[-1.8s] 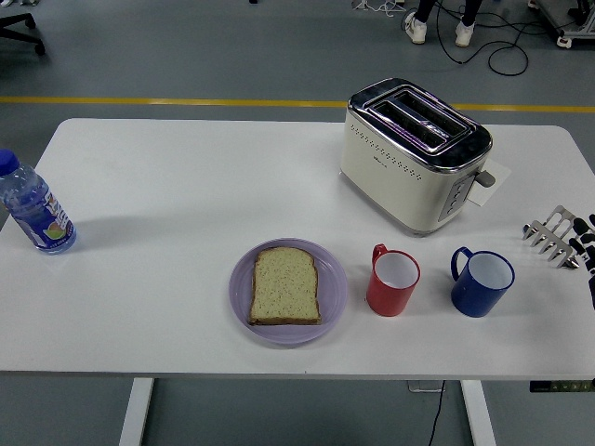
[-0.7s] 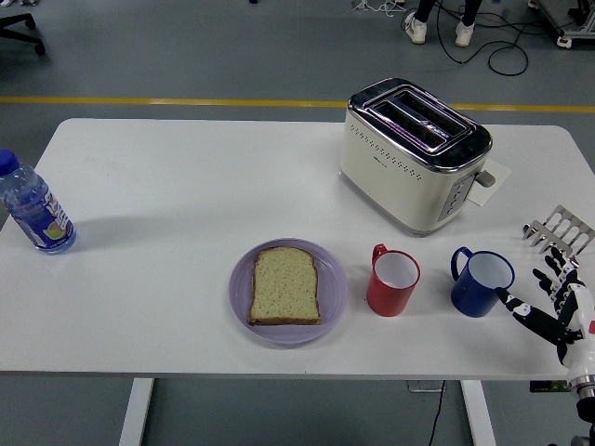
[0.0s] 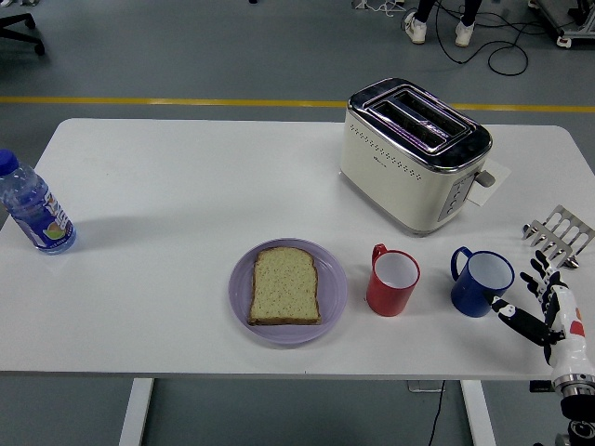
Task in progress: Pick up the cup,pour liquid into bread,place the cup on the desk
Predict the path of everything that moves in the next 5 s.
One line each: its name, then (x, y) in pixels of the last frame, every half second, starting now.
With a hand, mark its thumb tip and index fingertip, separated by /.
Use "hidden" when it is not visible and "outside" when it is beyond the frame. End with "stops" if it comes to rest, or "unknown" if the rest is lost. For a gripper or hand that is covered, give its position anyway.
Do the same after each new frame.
blue mug: (482, 282) (482, 282) (482, 282) (482, 282) (483, 281) (485, 280) (488, 279) (496, 276) (514, 251) (475, 192) (417, 172)
right robot hand: (484, 293)/(537, 252) (465, 291)/(517, 252) (456, 282)/(509, 245) (453, 279)/(506, 243) (453, 277)/(507, 242) (456, 276)/(504, 245) (460, 275)/(502, 248) (469, 272)/(509, 249) (486, 244)/(529, 224) (443, 192)/(487, 161) (389, 191)/(425, 141)

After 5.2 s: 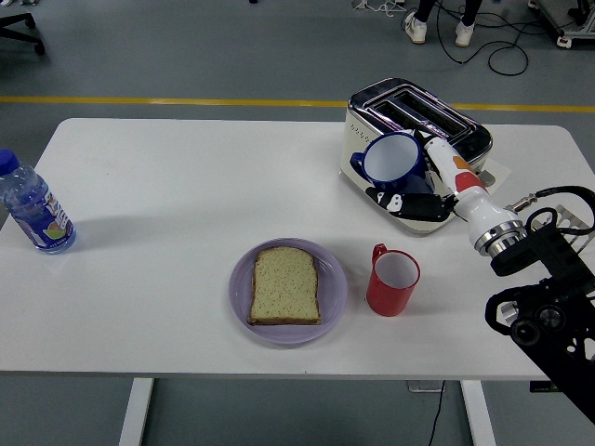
blue mug: (393, 164) (364, 173) (336, 213) (331, 219) (319, 213) (320, 190) (402, 111) (556, 121) (533, 180) (523, 222) (521, 242)
right robot hand: (367, 190)/(400, 134) (348, 203)/(355, 142) (333, 241)/(311, 189) (332, 243)/(304, 197) (323, 236)/(292, 191) (320, 218)/(296, 167) (373, 136)/(395, 72) (515, 121)/(570, 87) (496, 180)/(550, 152) (491, 221)/(542, 199) (491, 240)/(539, 218)

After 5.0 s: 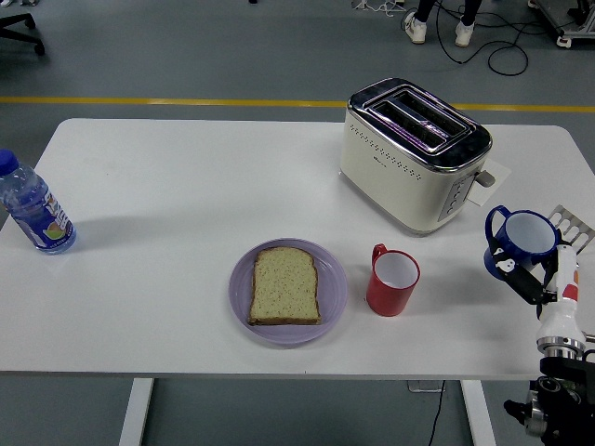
blue mug: (521, 243) (509, 253) (508, 261) (501, 271) (492, 274) (486, 278) (486, 280) stops
right robot hand: (491, 241)/(539, 219) (482, 250)/(526, 227) (481, 257)/(524, 235) (474, 266)/(514, 243) (466, 270)/(505, 246) (460, 274)/(499, 249) (460, 275)/(497, 245) (459, 275)/(502, 242) (458, 274)/(505, 238) (457, 263)/(509, 225) (488, 234)/(551, 200)

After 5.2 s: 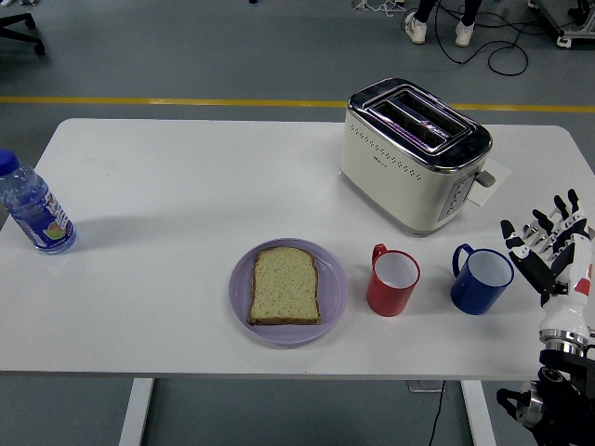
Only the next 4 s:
right robot hand: (504, 221)/(571, 190) (562, 237)/(567, 203) (589, 235)/(580, 203) (589, 233)/(578, 202) (589, 234)/(579, 202) (591, 237)/(581, 206) (591, 239)/(582, 208) stops

